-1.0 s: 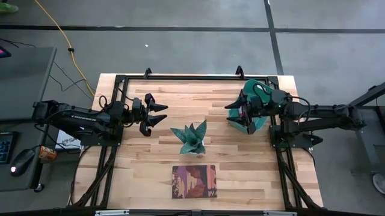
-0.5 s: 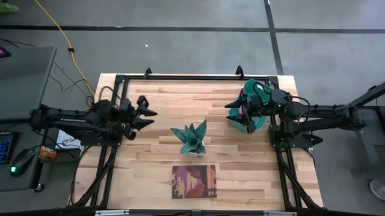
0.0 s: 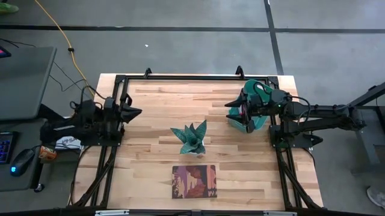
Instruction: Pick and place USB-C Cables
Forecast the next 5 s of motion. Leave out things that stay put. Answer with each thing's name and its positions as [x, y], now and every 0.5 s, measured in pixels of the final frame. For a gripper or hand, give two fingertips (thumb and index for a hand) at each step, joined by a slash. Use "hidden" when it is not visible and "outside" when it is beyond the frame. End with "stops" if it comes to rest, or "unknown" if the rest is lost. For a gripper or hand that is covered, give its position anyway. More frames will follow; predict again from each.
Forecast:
robot's left gripper: [142, 111]/[142, 111] [148, 116]/[148, 116] [151, 117]/[151, 117] stops
robot's right gripper: [226, 116]/[225, 106] [226, 116]/[225, 107] [226, 116]/[225, 107] [227, 118]/[225, 109] [241, 117]/[240, 114] [247, 127]/[247, 127] [248, 129]/[248, 129] [245, 131]/[245, 131] [242, 129]/[242, 129] stops

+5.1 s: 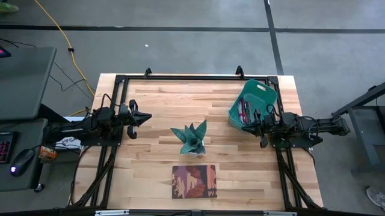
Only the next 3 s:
human hand: outside outside outside outside [8, 160]/[21, 155] [18, 155]/[31, 156] [18, 156]/[31, 157]

